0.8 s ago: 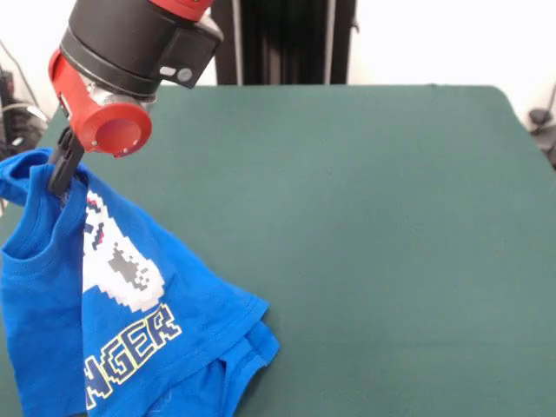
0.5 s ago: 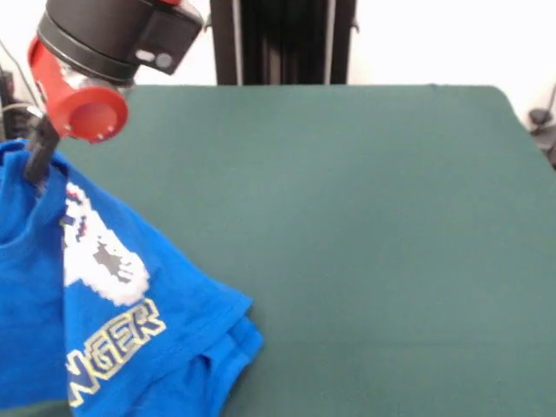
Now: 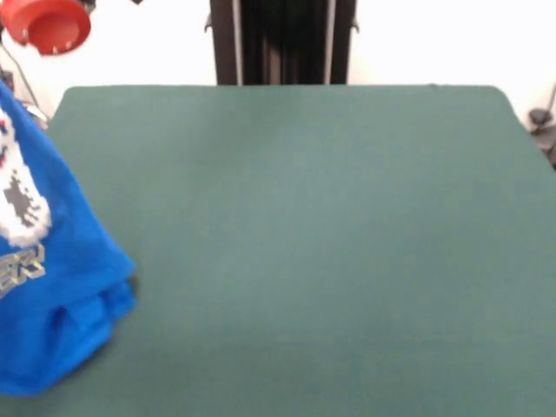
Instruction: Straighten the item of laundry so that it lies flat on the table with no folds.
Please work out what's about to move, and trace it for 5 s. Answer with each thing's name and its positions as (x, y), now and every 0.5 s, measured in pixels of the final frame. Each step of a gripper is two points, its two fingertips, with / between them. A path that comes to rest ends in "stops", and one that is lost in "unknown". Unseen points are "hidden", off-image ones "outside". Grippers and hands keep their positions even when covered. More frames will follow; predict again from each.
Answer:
blue printed T-shirt: (17, 256) (39, 160) (44, 64) (58, 39) (99, 74) (143, 111) (184, 128) (241, 146) (286, 153) (330, 158) (363, 153)

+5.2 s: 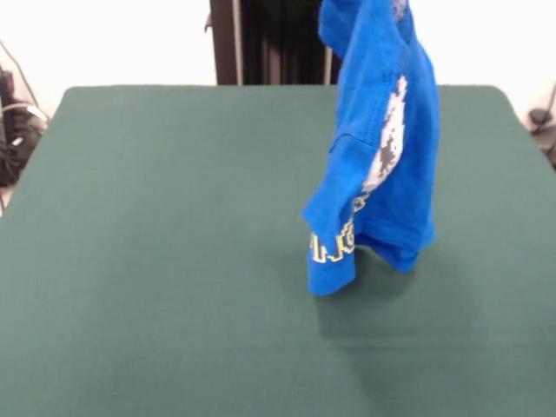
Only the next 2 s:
blue printed T-shirt: (378, 148) (401, 146) (419, 150) (418, 158) (407, 163)
gripper: outside outside (457, 5)/(457, 5) (445, 28)/(445, 28) (359, 49)/(359, 49)

